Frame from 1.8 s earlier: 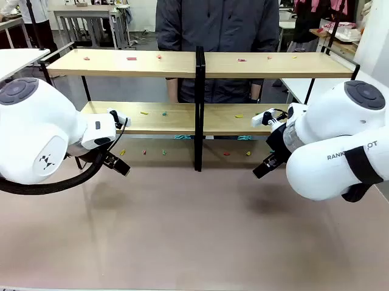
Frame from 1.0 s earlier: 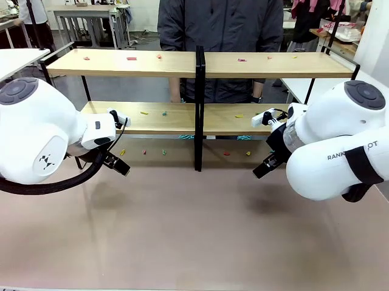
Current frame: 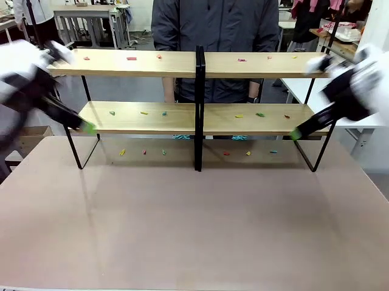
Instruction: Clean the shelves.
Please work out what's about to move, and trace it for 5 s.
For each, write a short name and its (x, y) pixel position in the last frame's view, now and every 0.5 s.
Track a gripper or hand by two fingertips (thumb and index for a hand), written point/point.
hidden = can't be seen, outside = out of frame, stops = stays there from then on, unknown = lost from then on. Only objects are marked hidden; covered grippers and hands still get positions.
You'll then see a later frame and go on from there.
teal fluffy duster: (182, 136) (184, 136) (189, 135) (217, 94) (217, 18) hidden hidden hidden hidden hidden (151, 0)
hand on the left: (177, 121)/(172, 129) (179, 121)/(174, 129) (187, 114)/(182, 123) (205, 75)/(201, 83) (211, 14)/(215, 23) outside outside outside outside outside (177, 0)/(167, 1)
robot's left gripper: (90, 132)/(74, 118) outside outside outside outside outside outside outside (26, 29)/(37, 54) outside/(55, 40) outside/(51, 32)
robot's right gripper: (310, 126)/(288, 137) outside/(377, 94) outside outside outside stops

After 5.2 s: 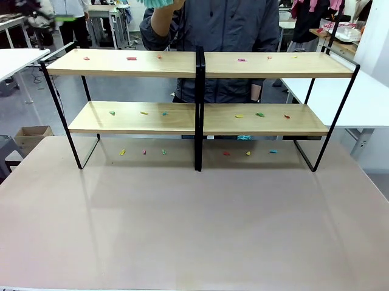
teal fluffy duster: (151, 0) (149, 1) (136, 1) (119, 1) (103, 2) (86, 2) (69, 2) (53, 3) (40, 3) (35, 3) (12, 5)
teal fluffy duster: (244, 138) (244, 138) hidden hidden hidden hidden hidden hidden hidden hidden (220, 112)
hand on the left: (177, 0)/(167, 1) (179, 1)/(168, 2) (179, 16)/(169, 18) (179, 36)/(170, 39) (178, 56)/(171, 60) (178, 76)/(172, 80) (178, 96)/(173, 101) (178, 116)/(174, 122) (179, 131)/(176, 138) (187, 127)/(184, 135) (205, 97)/(201, 105)
hand on the right: (249, 122)/(253, 130) (249, 122)/(253, 130) (250, 124)/(253, 131) (250, 125)/(254, 132) (251, 127)/(254, 134) (252, 128)/(255, 135) (252, 130)/(256, 137) (253, 132)/(256, 138) (253, 132)/(255, 139) (251, 129)/(251, 137) (258, 122)/(262, 130)
robot's left gripper: outside/(75, 15) outside/(129, 13) outside/(135, 17) outside/(139, 11) outside outside outside outside outside outside outside

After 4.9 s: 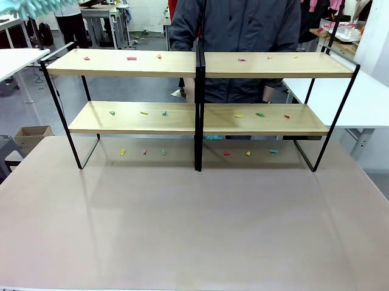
teal fluffy duster: (15, 5) (1, 4) hidden hidden (3, 14) (13, 72) (24, 131) (64, 150) (98, 132) (105, 128) (120, 126)
teal fluffy duster: (213, 135) (236, 37) (205, 3) (192, 19) (175, 31) (147, 31) (119, 31) (94, 30) (87, 28) (123, 44) (191, 88)
pink paper scrap: (86, 58) (86, 58) (86, 58) (86, 58) (86, 58) hidden hidden hidden hidden hidden (45, 152)
coral red paper strip: (131, 59) (131, 59) (131, 59) (131, 59) (131, 59) hidden hidden hidden hidden (50, 156) (50, 156)
hand on the left: (201, 115)/(196, 123) (216, 35)/(214, 43) (201, 1)/(202, 8) (189, 5)/(185, 11) (174, 7)/(168, 13) (152, 7)/(150, 14) (129, 7)/(131, 14) (108, 7)/(112, 13) (103, 4)/(108, 11) (125, 19)/(126, 25) (166, 58)/(158, 64)
hand on the right: (258, 122)/(261, 130) (258, 122)/(261, 130) (254, 122)/(258, 130) (254, 122)/(257, 130) (253, 122)/(256, 130) (252, 122)/(255, 130) (250, 122)/(253, 130) (250, 122)/(253, 130) (251, 122)/(254, 130) (254, 122)/(258, 130) (260, 123)/(262, 131)
robot's left gripper: outside outside outside outside outside outside outside outside (53, 144)/(54, 146) (64, 147)/(64, 149) (100, 141)/(97, 143)

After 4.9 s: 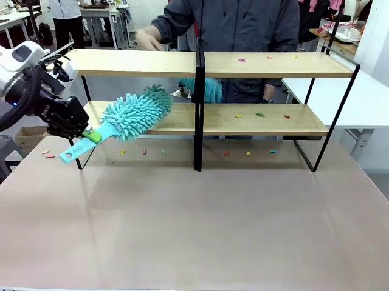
teal fluffy duster: (119, 126) (128, 129) (131, 130) (107, 127) (83, 124) (64, 118) (50, 106) (36, 95) (27, 88) hidden hidden
teal fluffy duster: (191, 82) (187, 111) (184, 133) (184, 133) (184, 133) (187, 124) (197, 102) (206, 79) (215, 78) (232, 90) (262, 93)
green paper scrap: hidden hidden (108, 116) (89, 130) (71, 144) (60, 153) (60, 155) stops
hand on the left: (164, 51)/(156, 57) (174, 85)/(168, 92) (182, 113)/(178, 119) (183, 113)/(179, 119) (183, 113)/(179, 119) (187, 103)/(182, 110) (195, 79)/(190, 86) (204, 56)/(198, 62) (218, 50)/(211, 56) (239, 60)/(231, 66) (259, 67)/(253, 75)
hand on the right: (260, 122)/(263, 130) (257, 126)/(259, 134) (255, 129)/(255, 137) (255, 128)/(256, 136) (255, 127)/(257, 134) (257, 126)/(260, 133) (262, 124)/(265, 132) (266, 123)/(269, 130) (269, 122)/(272, 130) (269, 122)/(272, 130) outside
robot's left gripper: (96, 141)/(94, 143) (111, 147)/(109, 149) (117, 149)/(115, 151) (113, 137)/(110, 139) (76, 154)/(71, 155) (74, 146)/(70, 148) (84, 150)/(81, 152) outside outside outside outside

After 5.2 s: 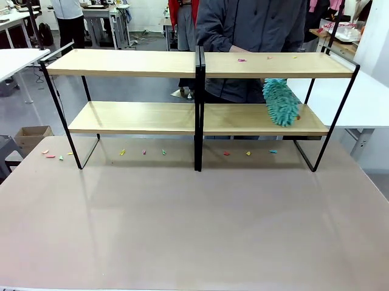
teal fluffy duster: hidden hidden hidden (40, 100) (47, 110) (125, 189) (135, 199) (153, 204) (218, 209) (233, 238) (249, 267)
teal fluffy duster: (276, 95) (294, 95) (285, 93) (246, 88) (189, 132) hidden (182, 133) (172, 93) (179, 107) (176, 117) (173, 128)
red paper scrap: (298, 117) (317, 134) (317, 159) stops
hand on the left: (267, 72)/(262, 81) (280, 73)/(274, 83) (266, 76)/(259, 84) (224, 79)/(218, 85) (186, 113)/(181, 119) (181, 127)/(181, 137) (178, 118)/(174, 126) (163, 56)/(156, 63) (179, 82)/(173, 87) (175, 90)/(170, 94) (172, 98)/(166, 102)
hand on the right: outside outside outside outside (257, 124)/(259, 131) (254, 130)/(255, 138) (255, 130)/(256, 138) (255, 123)/(258, 130) (264, 121)/(267, 129) (261, 119)/(264, 126) (258, 116)/(261, 124)
robot's left gripper: outside outside outside outside outside (83, 208)/(83, 207) (91, 215)/(90, 213) (124, 224)/(122, 222) (203, 229)/(198, 229) (218, 225)/(213, 225) (183, 286)/(181, 283)

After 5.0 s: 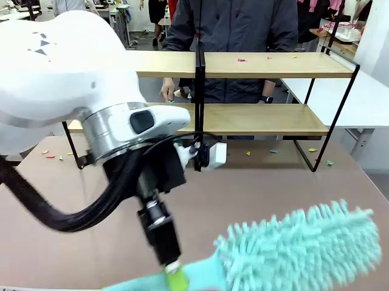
teal fluffy duster: (249, 267) (236, 266) (230, 221) (228, 201) (222, 196) (221, 179) (226, 176) (232, 173) (254, 174) (278, 171) (311, 169)
teal fluffy duster: (173, 128) (159, 128) hidden hidden hidden hidden hidden hidden hidden hidden (249, 24)
hand on the left: (172, 98)/(166, 102) (149, 98)/(142, 102) (136, 97)/(129, 101) outside outside outside outside outside (179, 108)/(173, 115) (193, 94)/(188, 101) (224, 21)/(213, 29)
hand on the right: (258, 116)/(261, 124) (259, 116)/(262, 124) (259, 117)/(262, 124) (259, 118)/(262, 125) (260, 119)/(263, 126) (257, 121)/(260, 129) (256, 124)/(259, 131) (255, 126)/(258, 133) outside outside outside
robot's left gripper: (183, 286)/(181, 283) outside (213, 236)/(208, 235) (213, 221)/(208, 220) (218, 218)/(213, 217) (224, 197)/(219, 197) (222, 190)/(218, 190) (237, 196)/(233, 196) (258, 195)/(254, 195) (285, 193)/(281, 194) (323, 188)/(318, 189)

